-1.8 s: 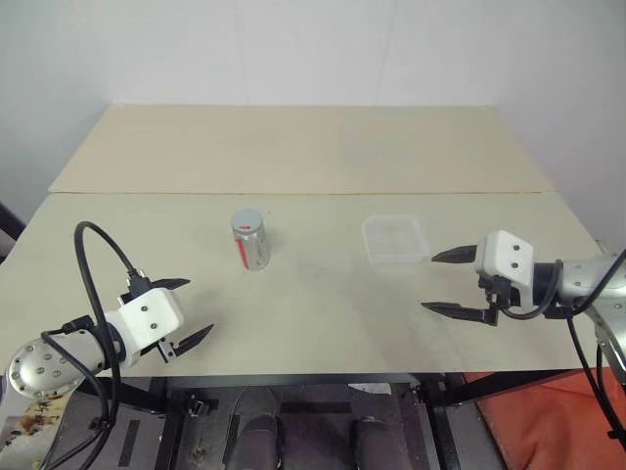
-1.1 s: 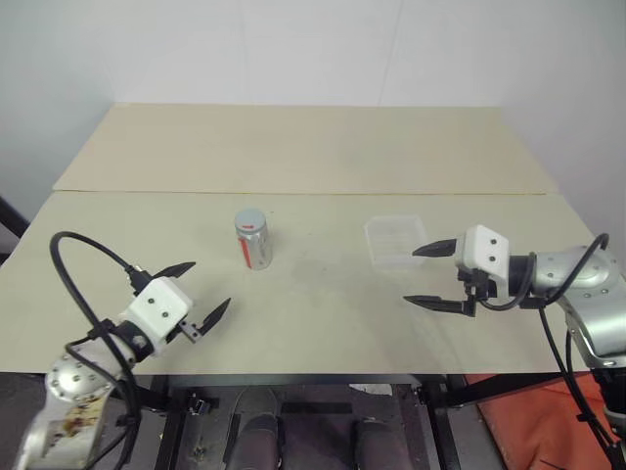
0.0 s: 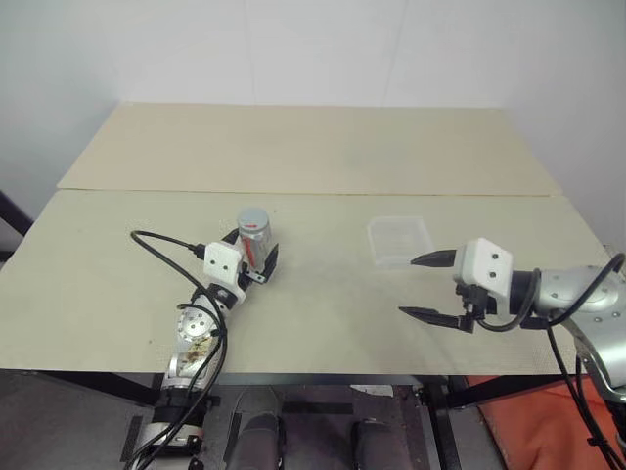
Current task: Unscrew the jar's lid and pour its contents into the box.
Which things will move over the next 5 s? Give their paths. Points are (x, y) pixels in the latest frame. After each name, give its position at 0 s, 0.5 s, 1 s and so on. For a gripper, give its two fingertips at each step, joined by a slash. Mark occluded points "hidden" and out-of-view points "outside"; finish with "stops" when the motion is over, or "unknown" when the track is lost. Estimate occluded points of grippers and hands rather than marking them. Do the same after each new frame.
silver jar with red stripe: (256, 241) (258, 241) (281, 249) (302, 257) (306, 258) (302, 269) (309, 287) (322, 295) (321, 281) (314, 259) (312, 251)
grey lid with red mark: (252, 219) (255, 219) (280, 228) (303, 238) (307, 240) (303, 253) (310, 272) (324, 280) (323, 265) (316, 243) (313, 234)
left gripper: (241, 227)/(279, 243) (246, 233)/(277, 241) (268, 244)/(298, 255) (288, 251)/(317, 268) (291, 252)/(321, 270) (289, 264)/(318, 285) (300, 279)/(326, 306) (315, 283)/(338, 315) (313, 271)/(336, 297) (304, 252)/(330, 272) (300, 244)/(327, 264)
right gripper: (410, 262)/(398, 308) (401, 248)/(385, 293) (353, 230)/(327, 267) (318, 219)/(287, 251) (309, 220)/(284, 247) (298, 234)/(281, 263) (294, 255)/(296, 293) (295, 263)/(315, 312) (321, 238)/(330, 294) (333, 203)/(317, 255) (326, 203)/(300, 245)

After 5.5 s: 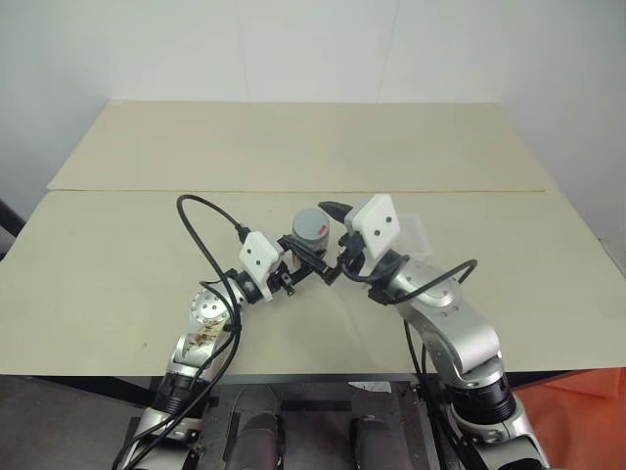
silver jar with red stripe: (309, 243) (306, 247) (311, 266) (318, 278) (322, 281) (326, 284) stops
grey lid with red mark: (311, 224) (308, 230) (313, 251) (319, 264) (323, 268) (327, 271) (328, 272) (329, 273) (328, 272) (331, 270) (339, 268)
left gripper: (296, 236)/(324, 257) (294, 240)/(320, 261) (301, 256)/(327, 283) (310, 268)/(337, 296) (313, 271)/(339, 299) (317, 274)/(342, 303) (318, 275)/(343, 303) (319, 275)/(343, 303) (317, 275)/(342, 302) (313, 276)/(337, 300) (317, 273)/(339, 297)
right gripper: (318, 204)/(283, 236) (310, 211)/(283, 237) (302, 233)/(299, 269) (304, 245)/(317, 288) (318, 242)/(329, 290) (332, 238)/(340, 291) (323, 237)/(325, 290) (307, 239)/(304, 291) (313, 238)/(310, 291) (330, 237)/(328, 288) (333, 238)/(329, 286)

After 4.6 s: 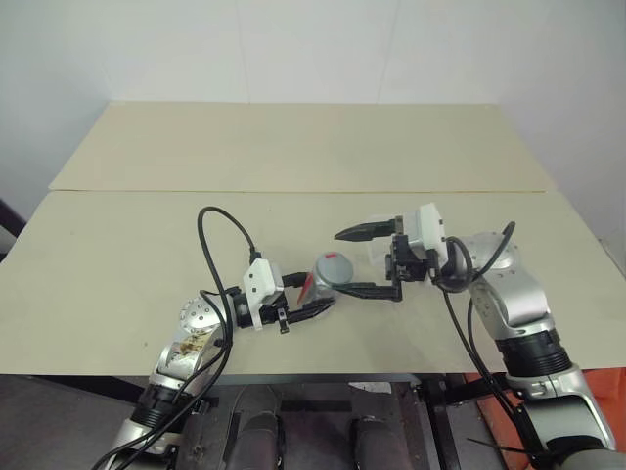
silver jar with red stripe: (323, 283) (328, 281) (333, 277) (335, 274) (335, 274) (335, 274) (338, 274) (335, 272) stops
grey lid with red mark: (334, 269) (341, 267) (345, 262) (347, 258) (345, 259) (342, 260) (345, 260) (341, 254) stops
left gripper: (313, 276)/(335, 300) (318, 273)/(340, 297) (322, 268)/(343, 293) (324, 265)/(344, 291) (323, 265)/(344, 291) (323, 265)/(344, 292) (325, 265)/(350, 292) (322, 263)/(348, 286) stops
right gripper: (334, 237)/(331, 287) (333, 238)/(328, 286) (329, 239)/(324, 286) (322, 241)/(316, 287) (315, 241)/(309, 287) (308, 241)/(303, 288) (314, 231)/(305, 278) (327, 225)/(317, 271) (335, 223)/(325, 269) (331, 225)/(321, 270) (327, 226)/(319, 267)

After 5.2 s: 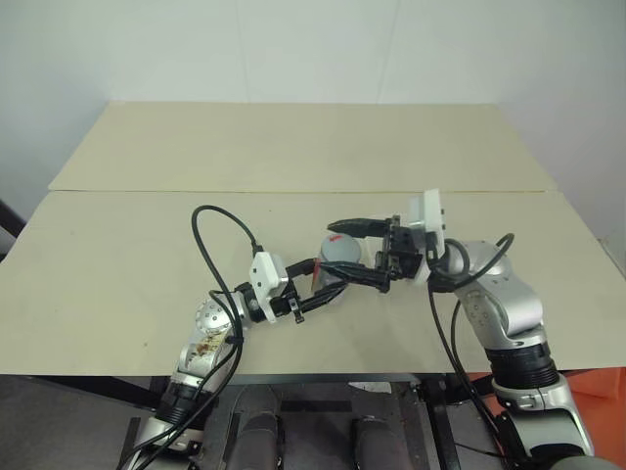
silver jar with red stripe: (335, 268) (338, 275) (341, 284) stops
grey lid with red mark: (340, 251) (342, 258) (345, 267) (347, 275) (345, 274) (344, 272) (343, 272) (347, 275) (348, 274) (350, 262) (364, 216)
left gripper: (322, 260)/(348, 283) (325, 265)/(351, 291) (329, 272)/(354, 302) (333, 278)/(356, 310) stops
right gripper: (327, 226)/(319, 264) (320, 238)/(321, 278) (314, 250)/(324, 297) (309, 259)/(328, 312) (322, 250)/(340, 302) (334, 241)/(352, 291) (345, 236)/(363, 286) (343, 248)/(363, 301) (334, 248)/(350, 297) (336, 242)/(349, 283) (355, 196)/(358, 232)

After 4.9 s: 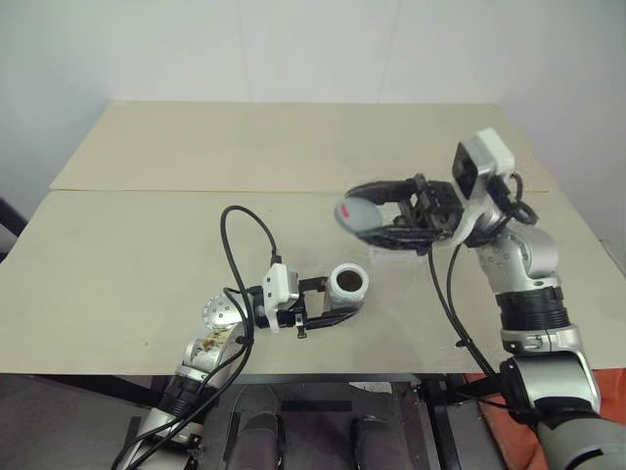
silver jar with red stripe: (344, 290) (331, 275) (330, 273) (333, 257) (333, 240) (335, 207) (369, 202) (393, 197) (398, 186) (349, 173) (323, 198)
grey lid with red mark: (358, 215) (390, 218) (427, 225) (456, 249) (454, 276) stops
left gripper: (335, 281)/(359, 309) (319, 266)/(345, 290) (318, 264)/(344, 287) (321, 249)/(346, 271) (322, 231)/(345, 250) (325, 198)/(343, 217) (360, 185)/(364, 210) (410, 190)/(402, 201) (413, 177)/(407, 190) (337, 168)/(355, 185) (307, 196)/(338, 199)
right gripper: (345, 194)/(354, 234) (393, 206)/(375, 222) (432, 212)/(410, 227) (465, 238)/(439, 250) (472, 263)/(440, 279) (469, 243)/(436, 267) (466, 248)/(430, 274) (468, 255)/(427, 277) (472, 253)/(430, 274) (452, 250)/(414, 273) (436, 245)/(400, 268)

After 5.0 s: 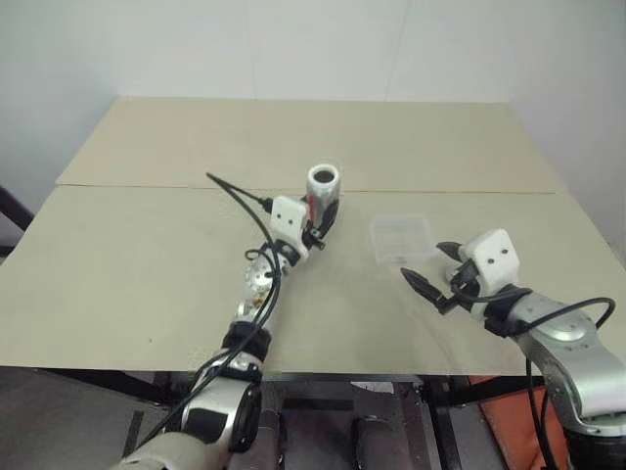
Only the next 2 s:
silver jar with red stripe: (323, 198) (320, 222) (316, 227) stops
left gripper: (307, 196)/(338, 199) (306, 219)/(334, 225) (301, 227)/(332, 234) (283, 234)/(317, 250) (237, 260)/(269, 289)
right gripper: (436, 245)/(400, 268) (427, 249)/(394, 273) (427, 249)/(394, 274) (430, 251)/(397, 277) (439, 259)/(413, 294)

